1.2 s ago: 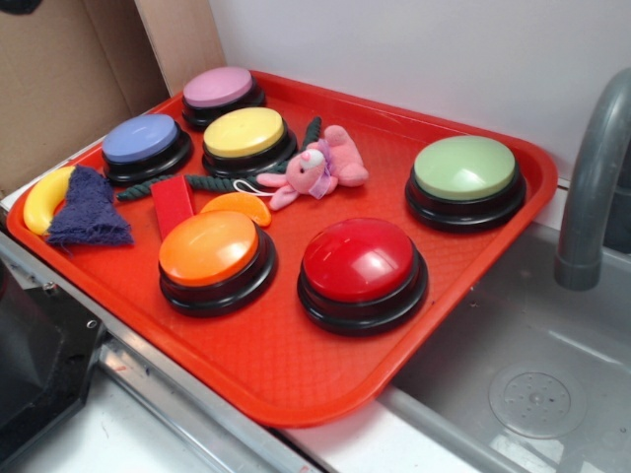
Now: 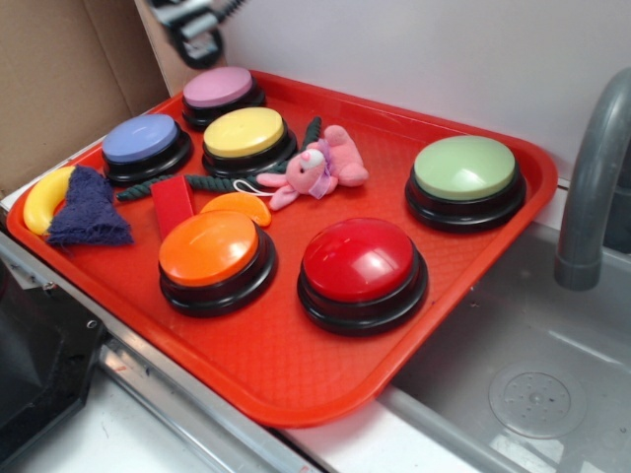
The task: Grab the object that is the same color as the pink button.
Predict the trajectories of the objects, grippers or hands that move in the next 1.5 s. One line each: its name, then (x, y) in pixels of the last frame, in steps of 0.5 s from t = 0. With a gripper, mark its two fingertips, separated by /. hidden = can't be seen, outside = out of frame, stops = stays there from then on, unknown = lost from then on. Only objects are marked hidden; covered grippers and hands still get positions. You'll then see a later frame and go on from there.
pink plush bunny: (319, 168) (319, 168) (323, 165) (330, 157)
robot's right gripper: (178, 23)/(208, 55) (292, 87)/(310, 126) (338, 143)/(348, 185) (358, 155)/(367, 188)

